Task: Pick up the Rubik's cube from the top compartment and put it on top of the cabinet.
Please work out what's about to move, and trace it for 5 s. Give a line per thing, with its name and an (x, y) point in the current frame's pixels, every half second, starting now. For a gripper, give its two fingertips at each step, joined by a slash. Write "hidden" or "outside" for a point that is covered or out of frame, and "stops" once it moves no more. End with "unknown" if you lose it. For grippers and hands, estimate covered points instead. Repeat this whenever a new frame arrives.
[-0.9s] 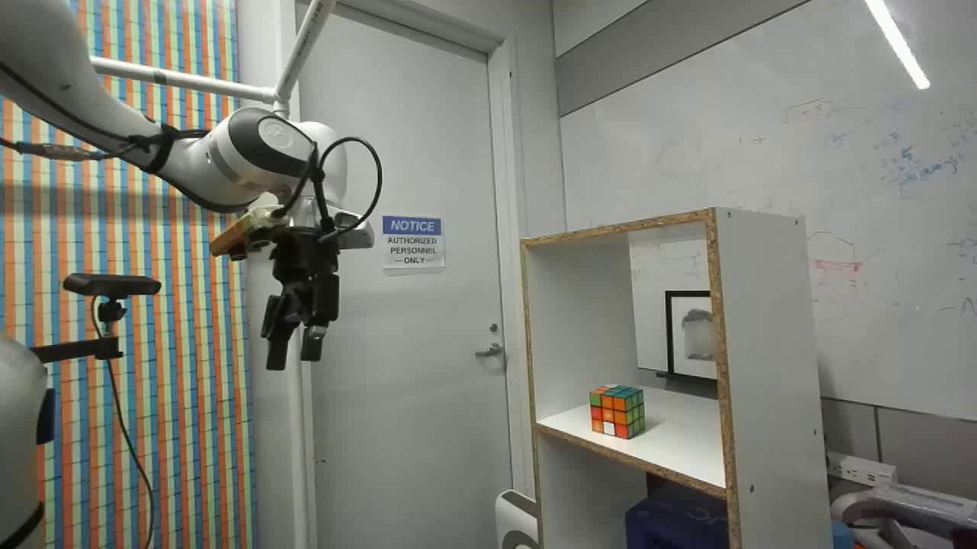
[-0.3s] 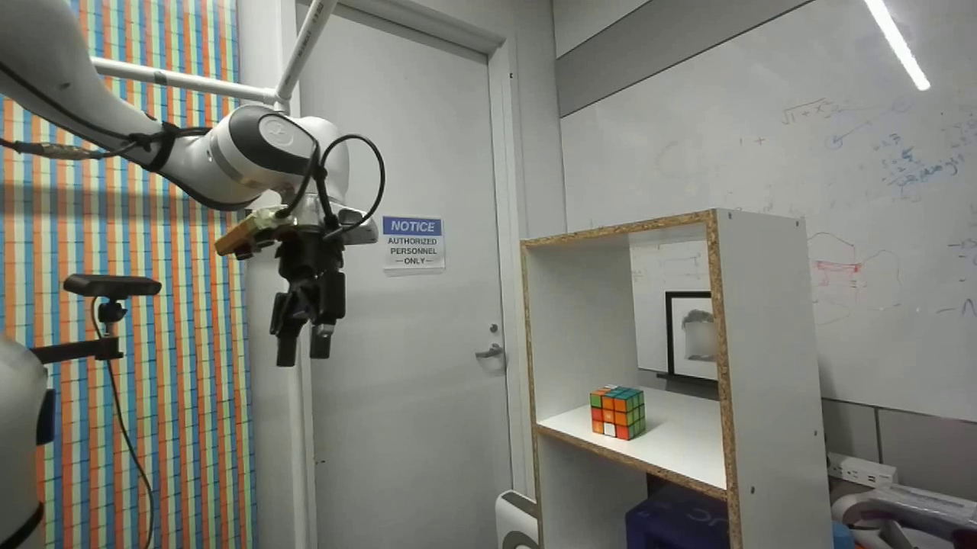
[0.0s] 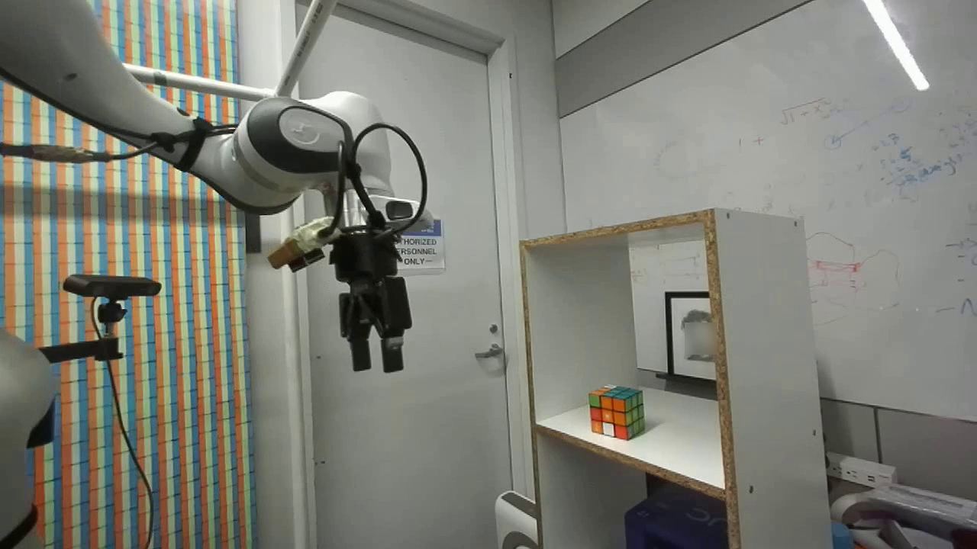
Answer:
Rubik's cube: (617, 412) (617, 412) (617, 412) (617, 412) (619, 412) (611, 411) (572, 387) (529, 295) (531, 142) (597, 142) (635, 198)
gripper: (395, 367)/(365, 367) (505, 396)/(470, 381) (563, 415)/(521, 397) (611, 405)/(567, 388) (642, 417)/(599, 401) (629, 421)/(599, 409) (588, 422)/(559, 408) (540, 323)/(518, 314) (538, 146)/(522, 148) (611, 138)/(593, 138) (646, 209)/(629, 204)

